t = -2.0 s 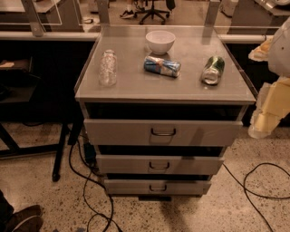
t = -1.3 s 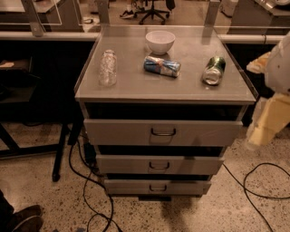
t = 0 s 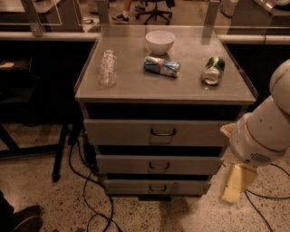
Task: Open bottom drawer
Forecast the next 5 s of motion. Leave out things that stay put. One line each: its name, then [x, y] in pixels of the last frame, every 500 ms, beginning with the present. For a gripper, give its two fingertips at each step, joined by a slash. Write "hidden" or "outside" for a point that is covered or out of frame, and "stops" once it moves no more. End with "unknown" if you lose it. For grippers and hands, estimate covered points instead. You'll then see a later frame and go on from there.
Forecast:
robot gripper with yellow fingers: [226, 201]/[222, 129] [212, 212]/[210, 145] [197, 222]/[198, 160] [189, 229]/[192, 171] [193, 229]/[197, 175] [196, 228]/[201, 178] [198, 224]/[203, 183] [200, 227]/[204, 186] [197, 230]/[201, 193] [193, 230]/[198, 199] [189, 230]/[195, 201]

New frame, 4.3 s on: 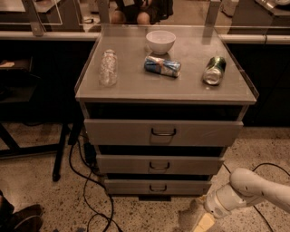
robot gripper with yellow fingers: [194, 230]/[198, 199] [190, 230]/[196, 200] [186, 230]/[193, 201] [181, 230]/[190, 199] [177, 224]/[186, 191] [176, 226]/[185, 193] [174, 223]/[185, 190] [171, 218]/[187, 187] [170, 216]/[188, 185] [168, 210]/[187, 182] [165, 203]/[186, 179]

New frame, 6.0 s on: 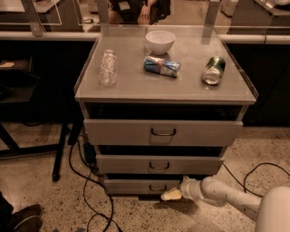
robot gripper with yellow fingers: [162, 198]/[184, 176] [159, 199]/[181, 176] [156, 200]/[177, 177] [155, 200]/[175, 177] [159, 208]/[175, 179] [161, 213]/[176, 183] [163, 209]/[179, 181] [164, 201]/[182, 176] [163, 201]/[179, 177] [161, 204]/[174, 180] [162, 209]/[174, 184]

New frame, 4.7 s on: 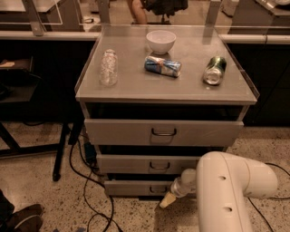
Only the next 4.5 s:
gray drawer with metal handle: [158, 188] [158, 190] [158, 198] [158, 199] [158, 199] [159, 203] [159, 207] [159, 208] [159, 210] [159, 211]
robot gripper with yellow fingers: [161, 206]/[173, 182] [163, 211]/[174, 185] [167, 221]/[178, 194] [167, 222]/[178, 195] [168, 227]/[178, 198] [172, 230]/[182, 202] [180, 230]/[188, 208] [181, 230]/[190, 210] [186, 230]/[194, 216] [191, 230]/[199, 221]

